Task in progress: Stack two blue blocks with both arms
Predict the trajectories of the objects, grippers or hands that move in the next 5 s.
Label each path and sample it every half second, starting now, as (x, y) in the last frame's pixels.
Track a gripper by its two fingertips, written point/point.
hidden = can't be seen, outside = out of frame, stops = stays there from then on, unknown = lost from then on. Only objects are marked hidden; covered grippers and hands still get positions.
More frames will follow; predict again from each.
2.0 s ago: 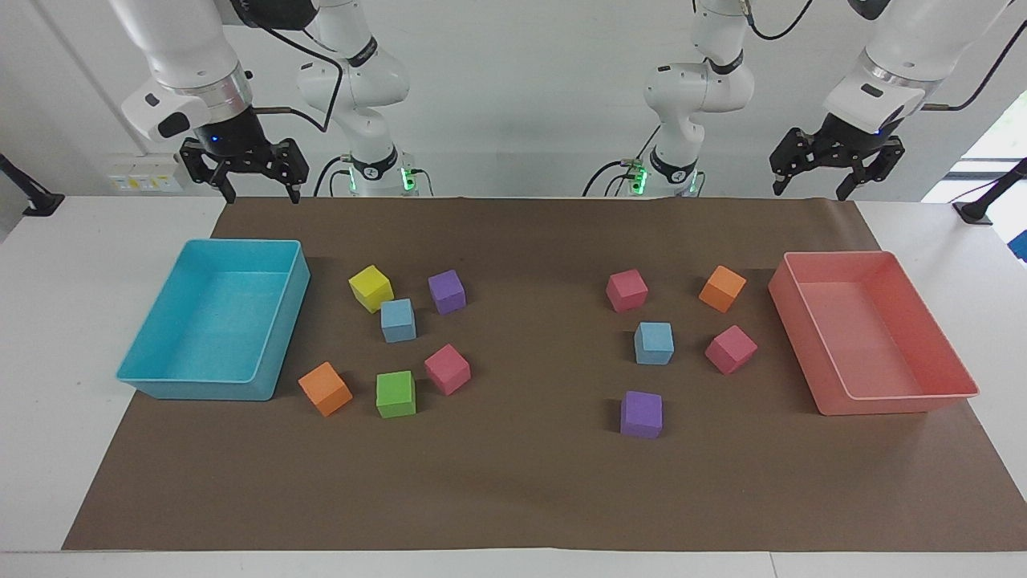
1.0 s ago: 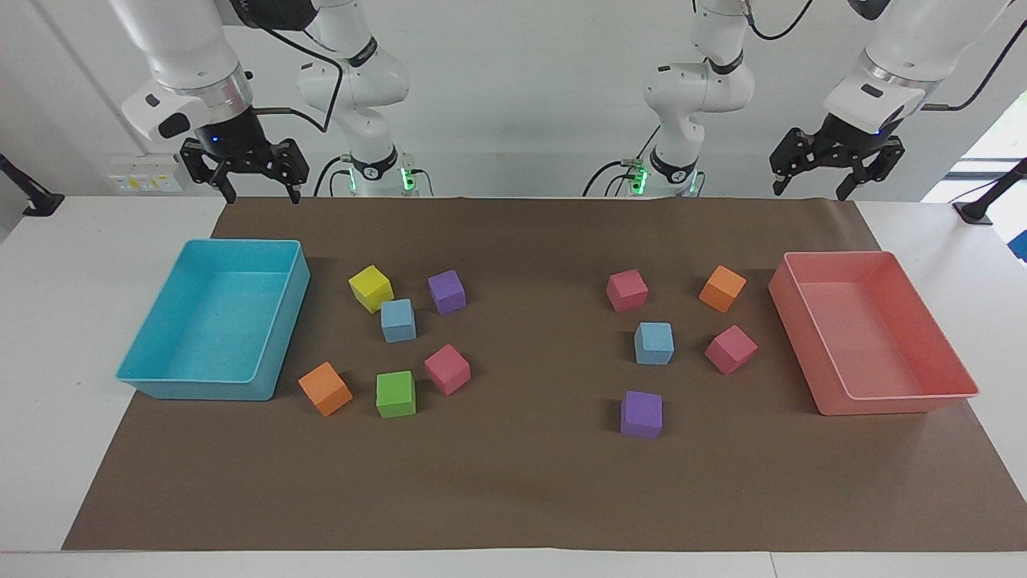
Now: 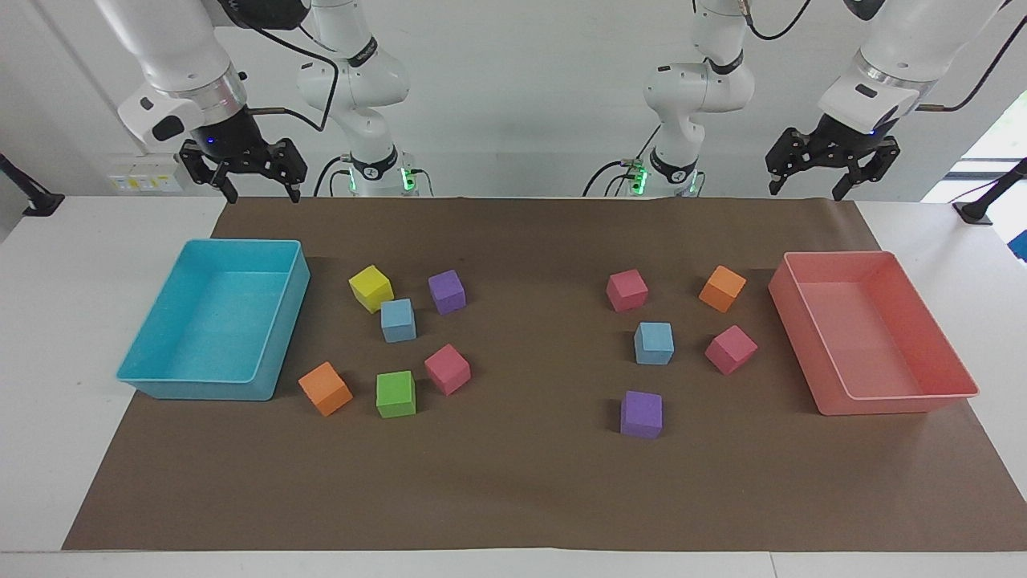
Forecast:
robot's right gripper: (236, 199)/(294, 198) (248, 201)/(306, 199) (286, 233)/(343, 228) (345, 286)/(395, 282) (359, 305)/(404, 301) (368, 314)/(412, 310) (375, 319)/(417, 315) (376, 318)/(418, 314) (387, 318)/(412, 317) (387, 315)/(412, 315) (380, 291)/(407, 290)

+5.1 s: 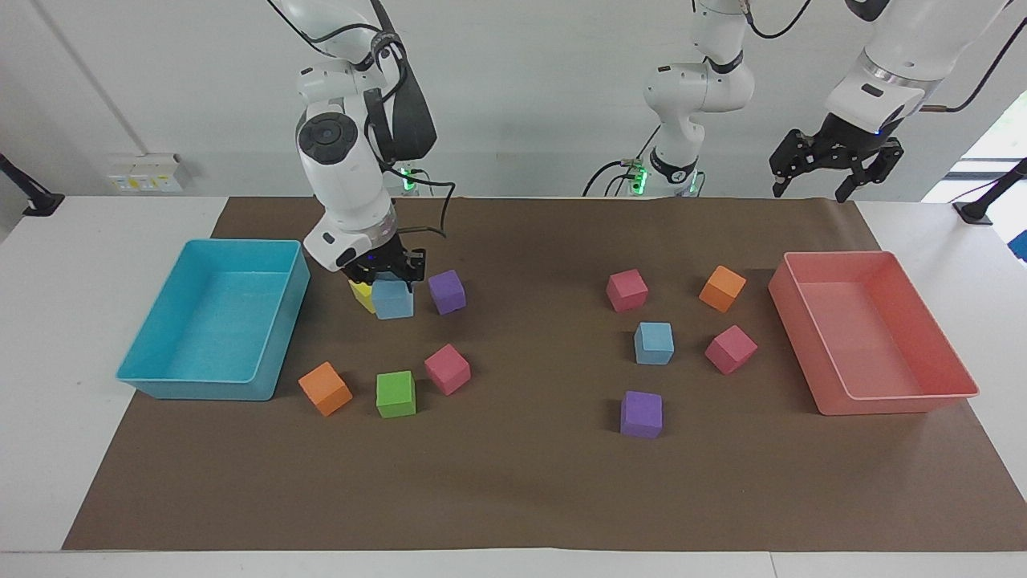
blue block: (391, 297) (454, 310) (508, 327) (527, 329) (538, 332) stops
robot's left gripper: (781, 193)/(840, 197) (779, 193)/(837, 197) (778, 193)/(837, 198) (778, 193)/(836, 198) (778, 193)/(837, 198) (778, 193)/(837, 198) (778, 193)/(837, 198) (778, 193)/(837, 198) (777, 194)/(836, 199) (777, 196)/(837, 201) (770, 213)/(831, 219)
robot's right gripper: (381, 291)/(408, 290) (439, 303)/(466, 301) (491, 322)/(516, 321) (517, 326)/(542, 325) (527, 328)/(551, 327) (532, 328)/(556, 328) (531, 329)/(555, 328) (531, 328)/(555, 328) (526, 327)/(559, 328) (525, 320)/(569, 319) (506, 319)/(552, 320)

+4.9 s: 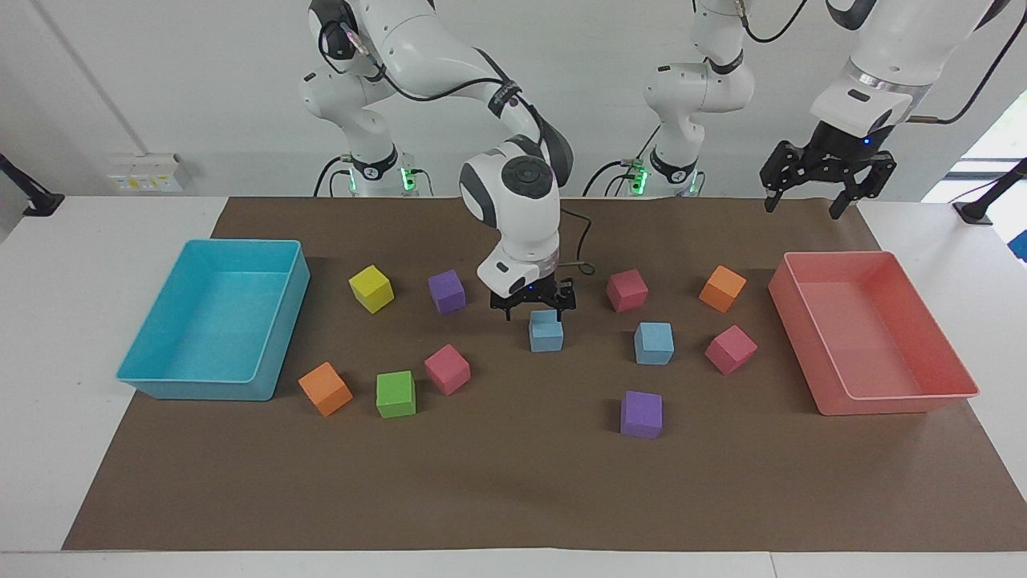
robot's left gripper: (773, 209)/(834, 214) (737, 260)/(796, 268) (688, 303)/(742, 310) (656, 335)/(704, 341) (645, 341)/(691, 346) (645, 341)/(690, 346) (639, 347)/(683, 352) (632, 350)/(674, 356) (624, 349)/(666, 352) (628, 349)/(665, 349) (639, 350)/(665, 350)
robot's right gripper: (510, 318)/(555, 319) (486, 321)/(531, 316) (475, 329)/(515, 319) (487, 328)/(503, 323) (501, 325)/(501, 325) (505, 324)/(505, 324) stops

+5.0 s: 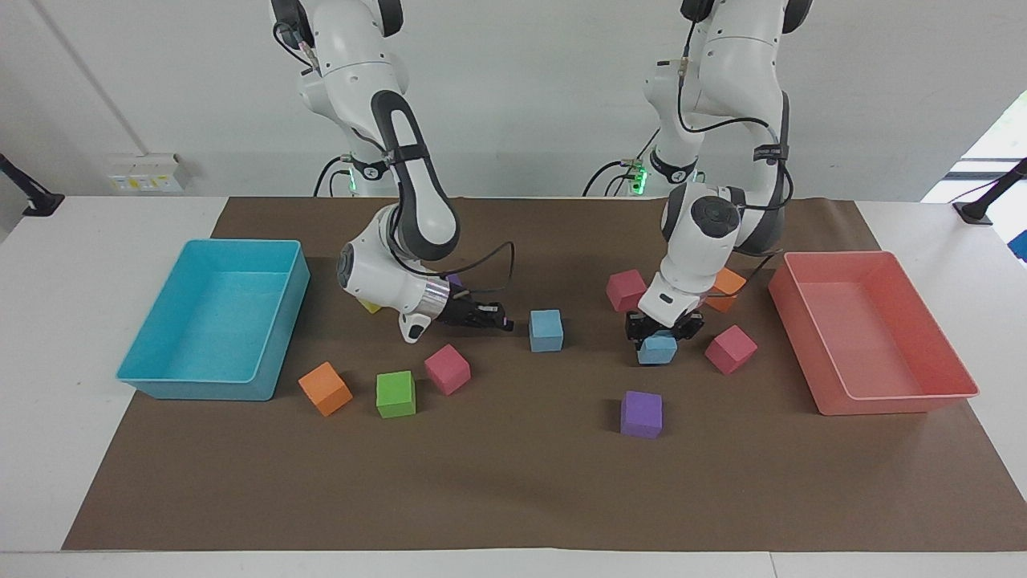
blue block: (658, 342) (638, 334) (597, 327) (548, 320) stops
robot's left gripper: (639, 350)/(665, 349) (606, 337)/(634, 337) (548, 330)/(576, 331) (533, 323)/(560, 323) (533, 322)/(560, 320) (532, 321)/(559, 320) (531, 320)/(557, 319) (532, 322)/(559, 320) (533, 322)/(560, 321) (531, 322)/(563, 320) (526, 320)/(569, 318)

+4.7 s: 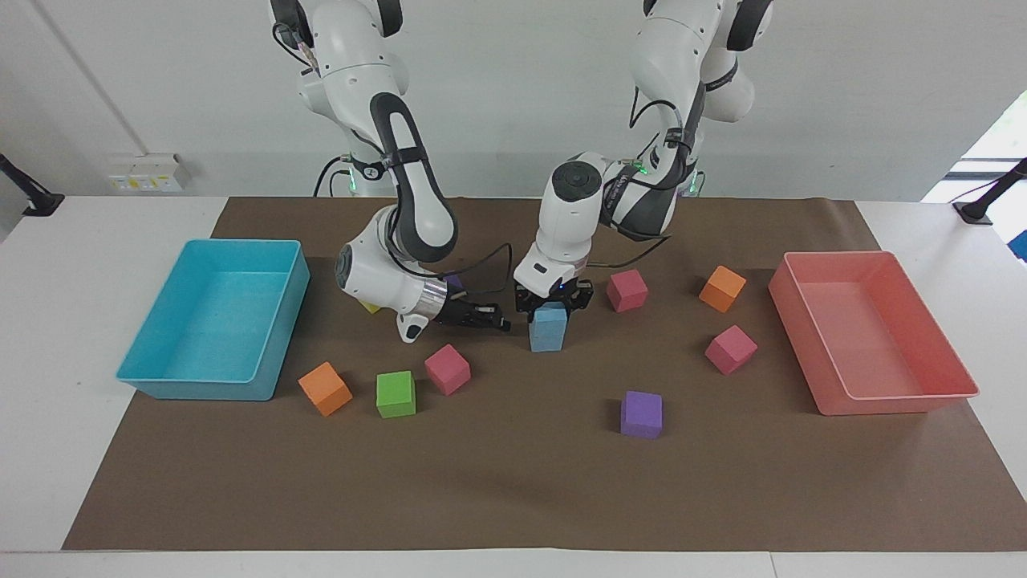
robot's left gripper: (530, 322)/(564, 320) (525, 316)/(569, 315) (562, 297)/(609, 296) (694, 274)/(747, 278) (762, 225)/(822, 232) (771, 210)/(831, 216) (775, 203)/(834, 208) (780, 203)/(838, 208) stops
robot's right gripper: (507, 328)/(507, 328) (507, 328)/(507, 328) (507, 328)/(507, 328) (503, 325)/(503, 325) (467, 326)/(474, 324) (404, 319)/(442, 309) (342, 293)/(393, 286) (308, 259)/(364, 255) (244, 207)/(303, 209) (217, 179)/(277, 181) (222, 185)/(281, 186)

